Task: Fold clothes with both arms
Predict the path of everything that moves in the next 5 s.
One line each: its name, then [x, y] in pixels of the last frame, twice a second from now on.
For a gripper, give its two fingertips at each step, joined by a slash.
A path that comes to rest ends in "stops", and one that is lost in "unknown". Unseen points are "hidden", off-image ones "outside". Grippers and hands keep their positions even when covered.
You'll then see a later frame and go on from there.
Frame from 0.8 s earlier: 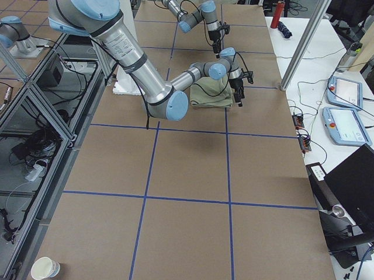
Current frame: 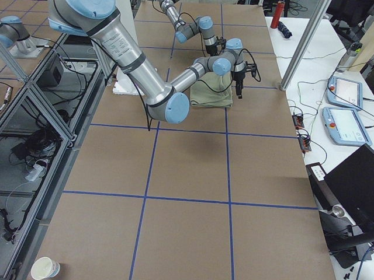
robot's left gripper: [217, 64]/[215, 70] [221, 68]/[219, 75] [229, 64]/[228, 72] [233, 55]/[231, 63] [225, 30]/[221, 38] [228, 6]/[223, 13] outside/[214, 1] outside outside stops
robot's right gripper: [242, 89]/[240, 98] [242, 91]/[241, 100] [242, 91]/[241, 100] [241, 92]/[242, 102] [242, 110]/[249, 121] [234, 146]/[242, 163] [206, 175]/[209, 195] [195, 177]/[198, 197] stops

